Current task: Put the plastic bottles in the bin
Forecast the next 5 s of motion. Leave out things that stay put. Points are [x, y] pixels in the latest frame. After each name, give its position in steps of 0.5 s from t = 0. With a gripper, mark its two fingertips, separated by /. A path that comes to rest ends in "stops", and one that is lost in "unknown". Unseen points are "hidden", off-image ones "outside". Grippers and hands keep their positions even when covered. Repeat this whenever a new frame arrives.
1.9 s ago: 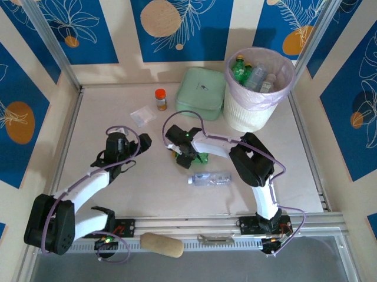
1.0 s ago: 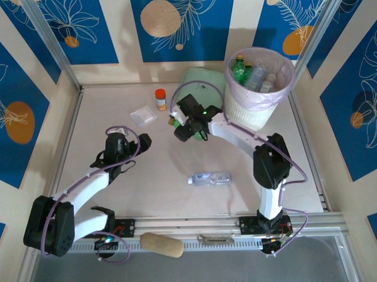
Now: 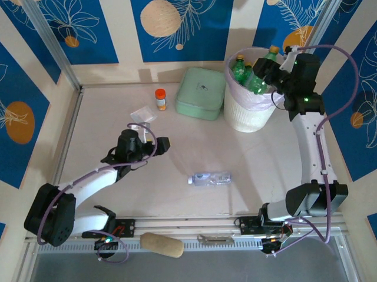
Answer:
green plastic bottle with yellow cap: [263, 72] [275, 69] [275, 74] [281, 77] stops
clear plastic bottle with white cap: [210, 179] [210, 179] [210, 179] [210, 179] [210, 179] [210, 179] [210, 179] [210, 179] [211, 174] [207, 161] [199, 142]
robot's left gripper: [152, 141]/[168, 140] [157, 143]/[173, 144] [158, 144]/[174, 145] [159, 143]/[175, 144] [161, 144]/[178, 146] [179, 154]/[194, 162] [201, 165]/[211, 182] [200, 173]/[206, 193] [202, 175]/[205, 187] [195, 153]/[202, 161] [189, 141]/[197, 144]
robot's right gripper: [257, 63]/[268, 69] [273, 56]/[284, 63] [269, 66]/[280, 73] [274, 57]/[292, 66] [254, 67]/[276, 73] [227, 109]/[247, 113] [242, 115]/[259, 124] [245, 117]/[261, 127] [245, 116]/[261, 127] [237, 115]/[251, 125] [204, 112]/[217, 117]

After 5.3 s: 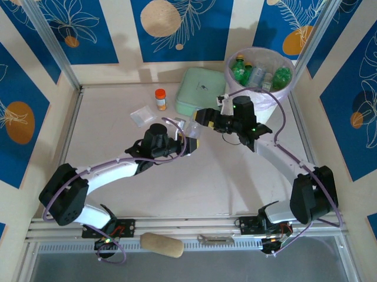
clear plastic bottle with white cap: [193, 131] [193, 132] [194, 131] [224, 93] [255, 61] [259, 47] [250, 57] [241, 64] [239, 65] [242, 66] [244, 67]
robot's left gripper: [190, 138]/[197, 140] [191, 138]/[198, 141] [183, 136]/[197, 142] [152, 133]/[168, 130] [150, 141]/[165, 136] [149, 143]/[164, 138] [148, 144]/[163, 140] stops
robot's right gripper: [194, 116]/[205, 121] [191, 117]/[199, 120] [193, 117]/[199, 119] [224, 73]/[231, 75] [261, 49]/[269, 53] [265, 34]/[273, 39] [257, 38]/[270, 47] [260, 41]/[275, 51] [223, 45]/[236, 50] [228, 42]/[241, 49] [240, 53]/[254, 61]

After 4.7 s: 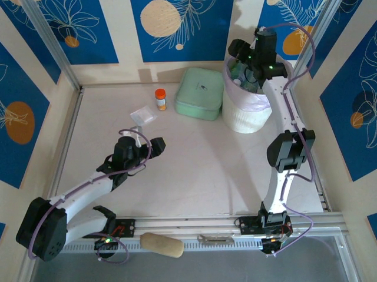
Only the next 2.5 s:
robot's left gripper: [146, 144]/[162, 140] [144, 145]/[160, 140] [120, 140]/[139, 133] [107, 138]/[128, 132] [98, 136]/[120, 131] [106, 135]/[127, 134]
robot's right gripper: [233, 47]/[247, 54] [241, 52]/[255, 60] [230, 89]/[249, 90] [236, 137]/[255, 139] [242, 134]/[261, 136] [237, 129]/[257, 128]

